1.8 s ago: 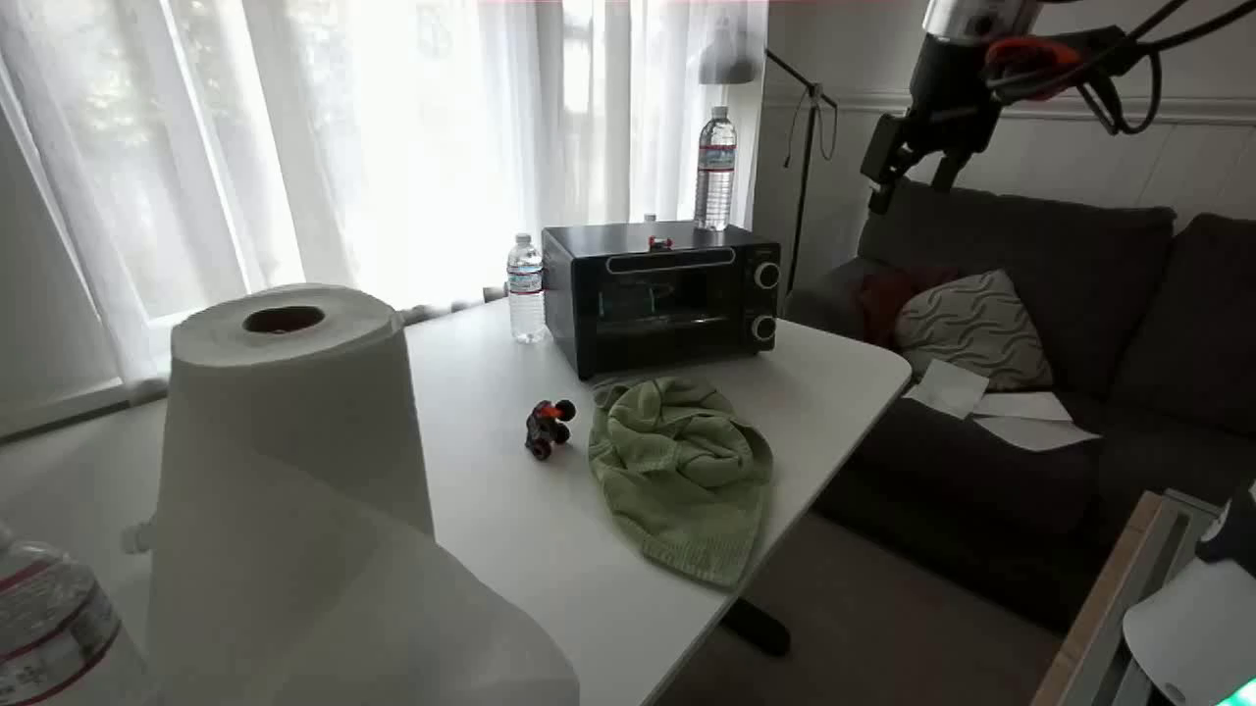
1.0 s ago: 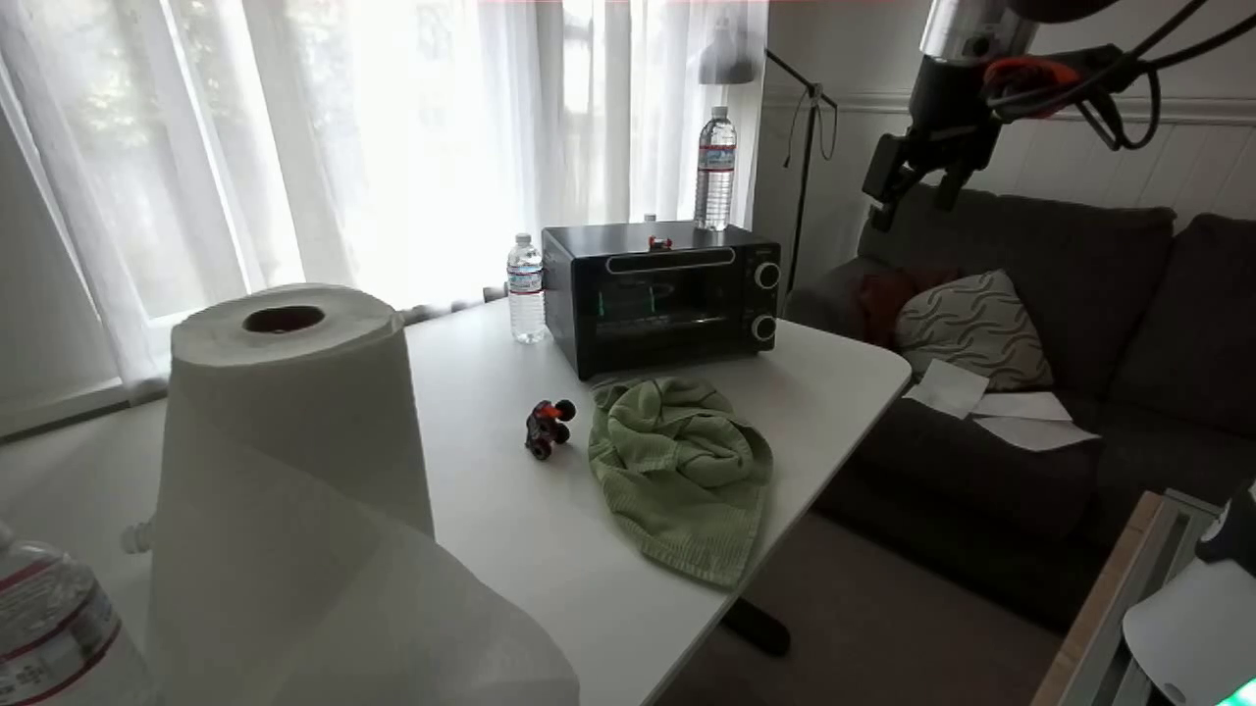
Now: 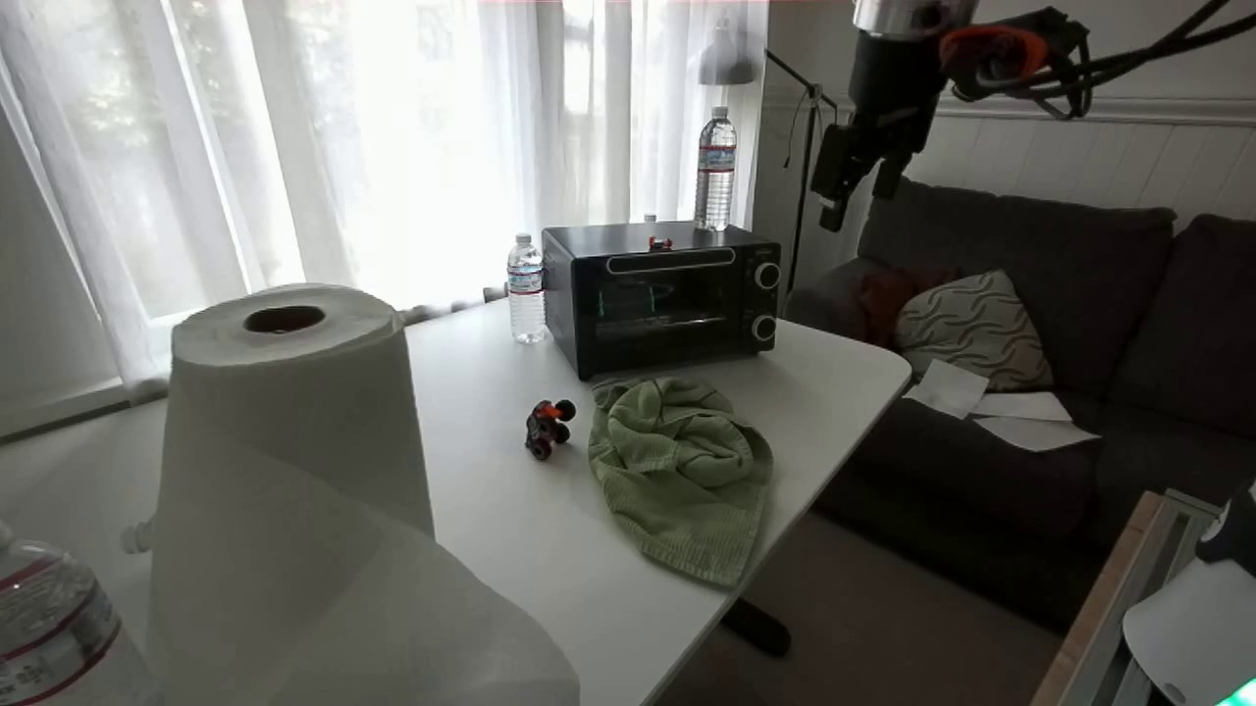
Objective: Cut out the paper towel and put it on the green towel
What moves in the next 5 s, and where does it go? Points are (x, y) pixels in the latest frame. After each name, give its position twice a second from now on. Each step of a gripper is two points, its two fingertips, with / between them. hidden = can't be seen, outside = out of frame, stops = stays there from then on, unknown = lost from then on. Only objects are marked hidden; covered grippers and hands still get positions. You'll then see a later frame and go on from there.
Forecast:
white paper towel sheet: (443, 663) (443, 663) (443, 663) (443, 663) (443, 663) (443, 663) (443, 663) (443, 663) (443, 663) (447, 661) (497, 628)
gripper: (879, 197)/(830, 226) (815, 213)/(779, 252) (773, 272)/(759, 315) (755, 283)/(745, 327) (728, 325)/(727, 376) (679, 379)/(678, 436) (602, 441)/(583, 505) (520, 496)/(480, 568) (457, 531)/(412, 592) (425, 572)/(410, 595) (423, 559)/(423, 560)

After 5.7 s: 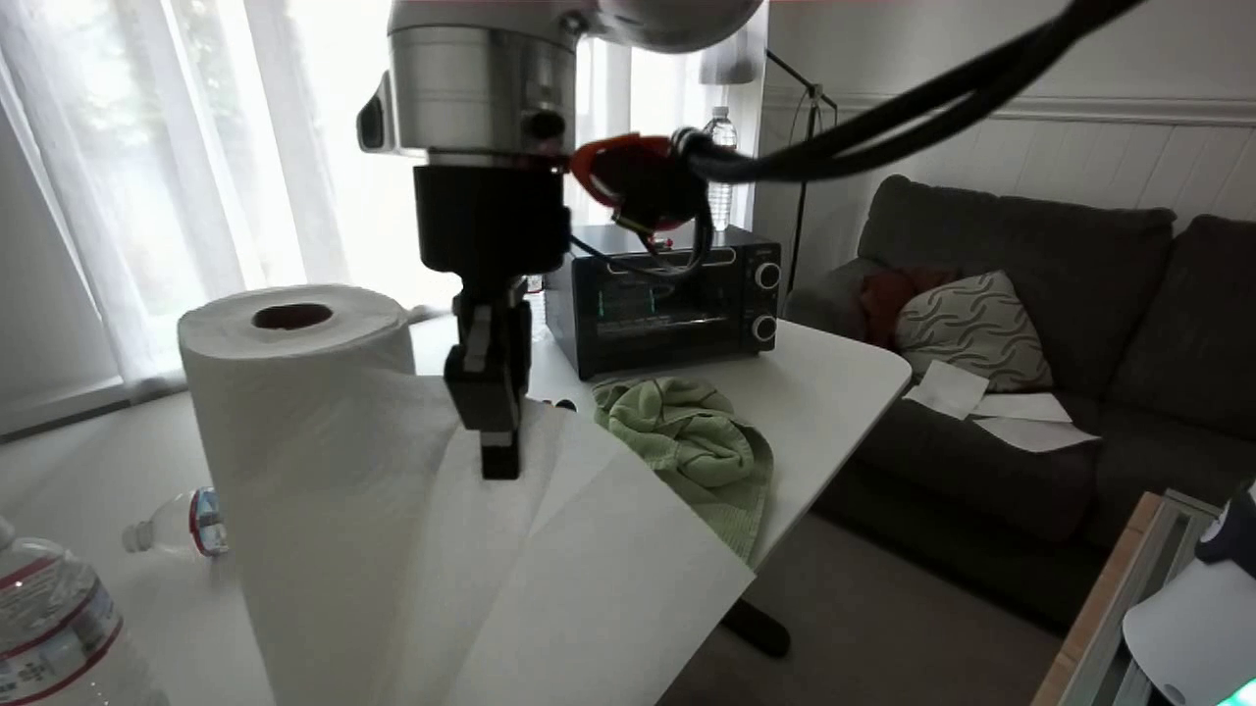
white paper towel sheet: (563, 584) (641, 526) (675, 494) (638, 536) (624, 570) (619, 590) (605, 614) (601, 630) (600, 631) (610, 631) (620, 631)
paper towel roll on metal holder: (326, 518) (352, 499) (368, 490) (380, 497) (396, 500) (403, 500) (401, 502) (400, 504) stops
gripper: (502, 473)/(502, 474) (570, 369)/(570, 369) (576, 357)/(576, 358) (565, 400)/(565, 400) (559, 441)/(559, 441) (549, 461)/(549, 461) (523, 487)/(523, 488) (520, 503)/(520, 504) (522, 504)/(522, 505) (525, 509)/(525, 510) (557, 549)/(557, 550)

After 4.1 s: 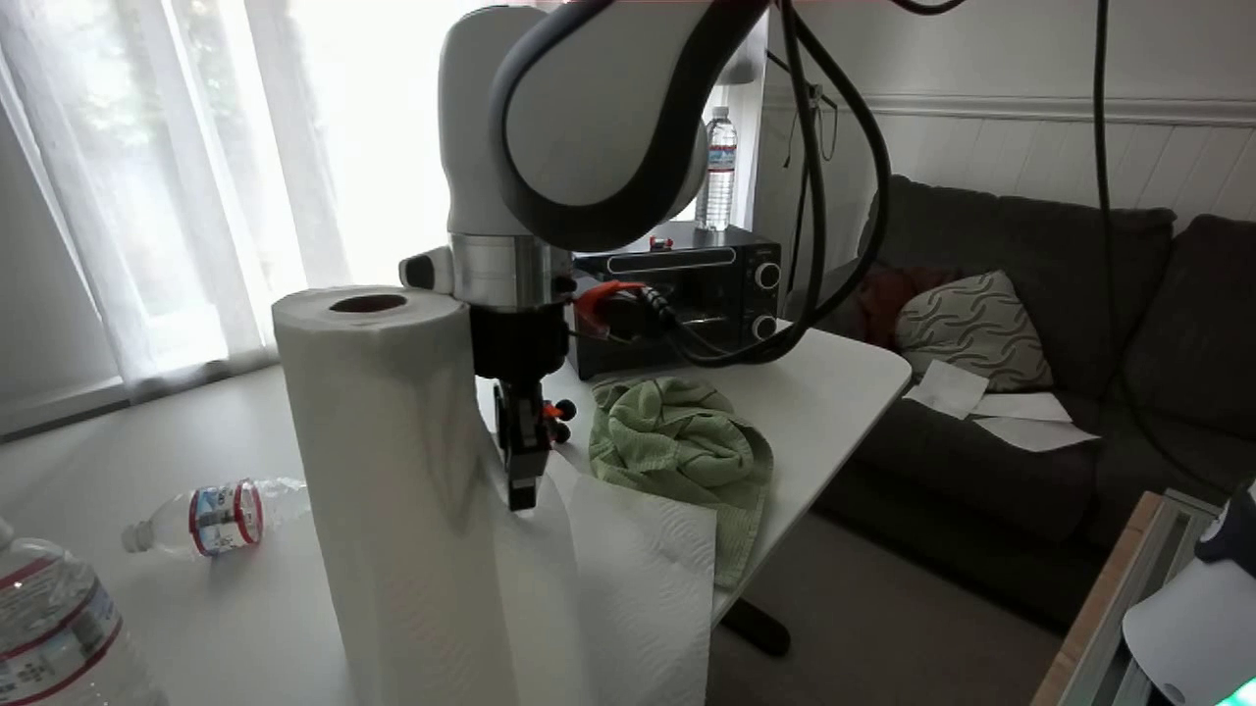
white paper towel sheet: (600, 631) (611, 631) (622, 631) (619, 619) (645, 584) (684, 542) (705, 516) (719, 494) (731, 506) (749, 511) (754, 482)
paper towel roll on metal holder: (402, 504) (397, 506) (392, 509) (389, 510) (389, 505) (391, 492) (397, 482) (406, 477) (408, 475) (413, 472) (416, 466)
gripper: (523, 504)/(523, 505) (524, 511)/(524, 512) (560, 554)/(561, 555) (572, 529)/(572, 529) (595, 445)/(595, 446) (643, 416)/(643, 417) (690, 385)/(690, 386) (699, 372)/(699, 372) (712, 382)/(712, 383) (752, 396)/(752, 397) (754, 367)/(754, 368)

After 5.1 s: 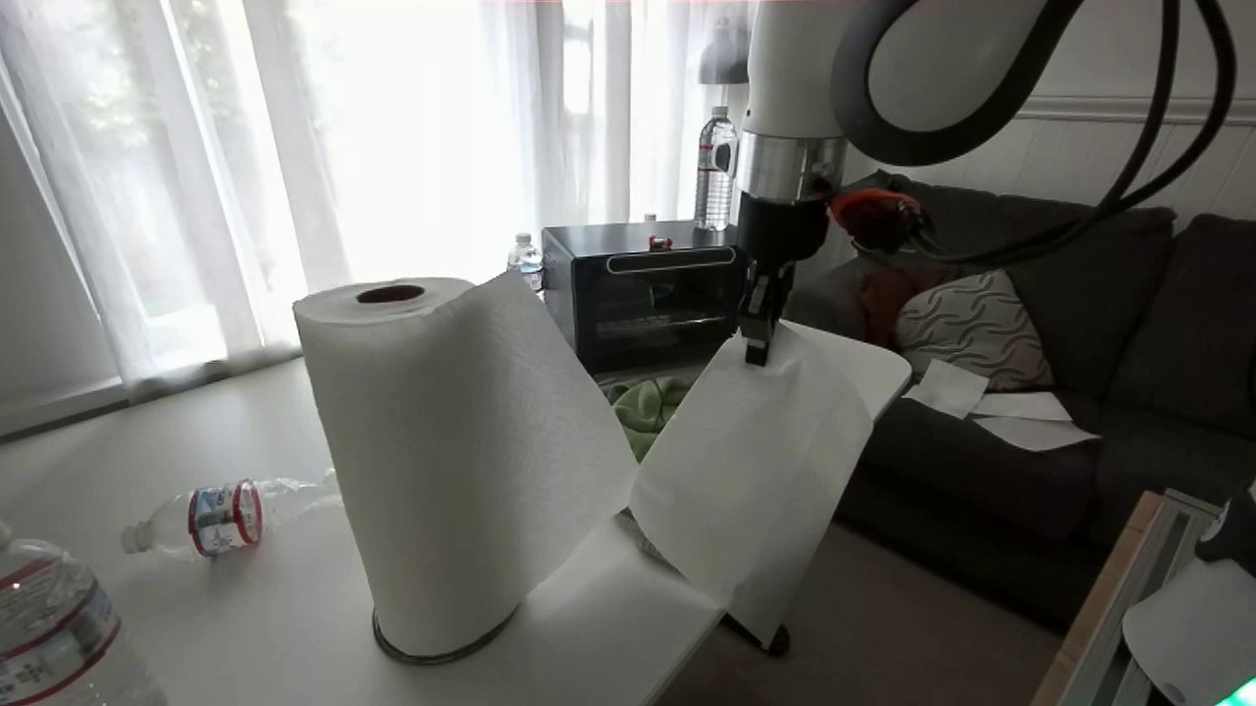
white paper towel sheet: (754, 473) (755, 473) (762, 476) (771, 480) (806, 493) (803, 497) (813, 507) (829, 519) (836, 516) (856, 523) (889, 535)
paper towel roll on metal holder: (416, 465) (416, 465) (418, 463) (422, 459) (455, 442) (459, 439) (468, 438) (478, 436) stops
gripper: (755, 361)/(754, 361) (755, 360)/(755, 360) (755, 360)/(755, 360) (776, 369)/(776, 369) (828, 396)/(827, 396) (822, 398)/(822, 398) (846, 428)/(846, 428) (852, 444)/(851, 444) (862, 437)/(862, 438) (905, 462)/(904, 463) (934, 468)/(934, 468)

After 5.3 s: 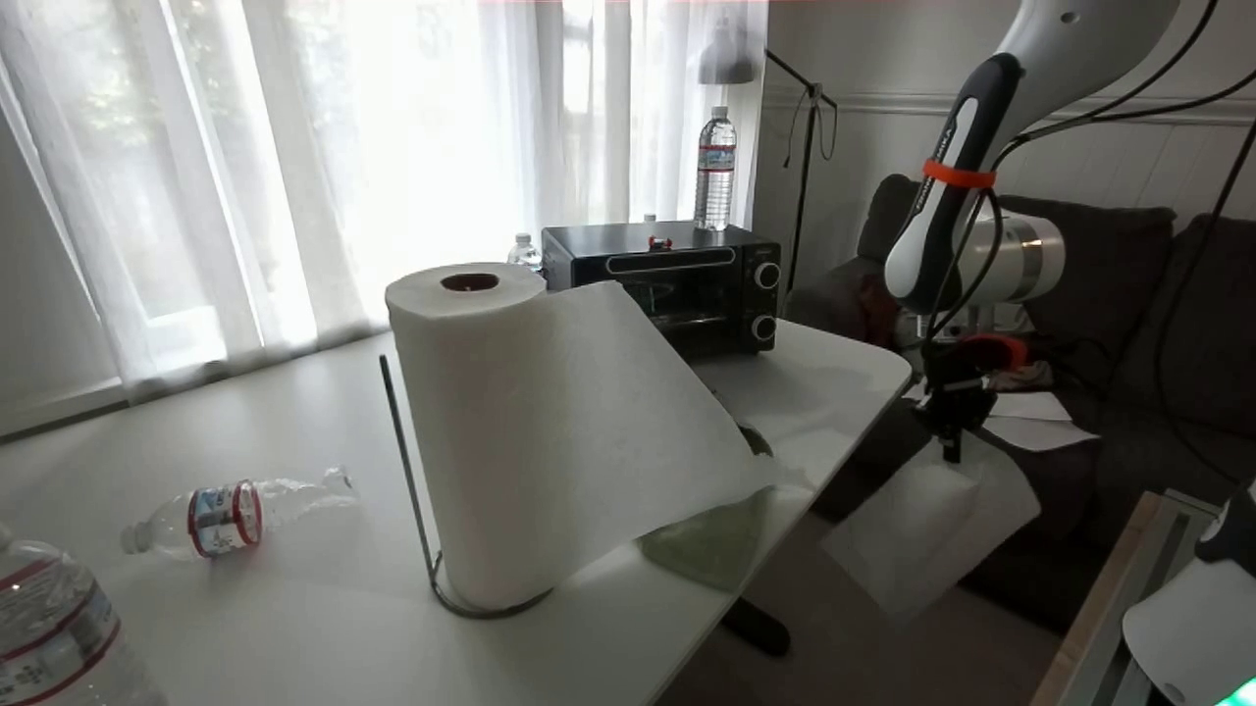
white paper towel sheet: (930, 524) (951, 520) (942, 466) (935, 423) (901, 393) (865, 361) (794, 306) (740, 311) (704, 317) (698, 327) (688, 339)
gripper: (953, 459)/(952, 459) (949, 442)/(949, 442) (933, 397)/(933, 398) (872, 317)/(872, 318) (839, 276)/(839, 276) (831, 266)/(831, 266) (775, 203)/(774, 203) (701, 242)/(701, 243) (663, 268)/(663, 269) (663, 270)/(657, 281) (665, 213)/(655, 237)

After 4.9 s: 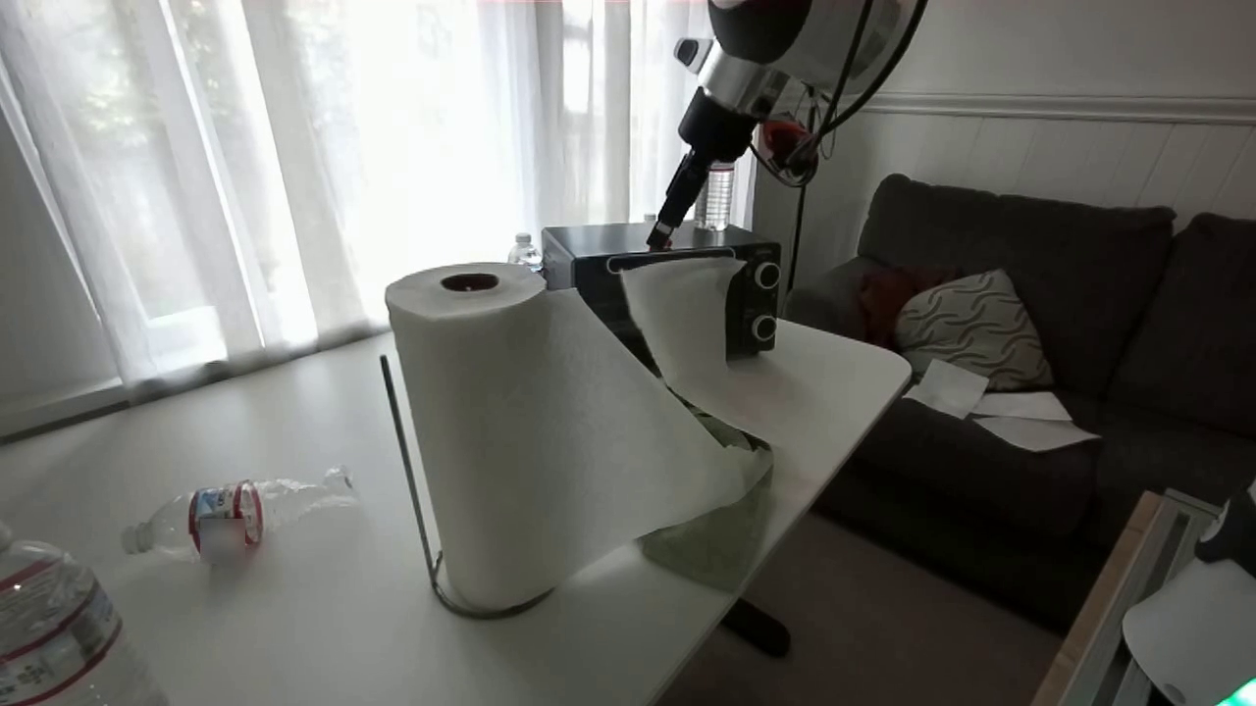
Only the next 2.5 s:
white paper towel sheet: (687, 335) (697, 363) stops
gripper: (664, 222)/(654, 244) (669, 182)/(663, 204) (674, 174)/(671, 192) (690, 187)/(684, 195) stops

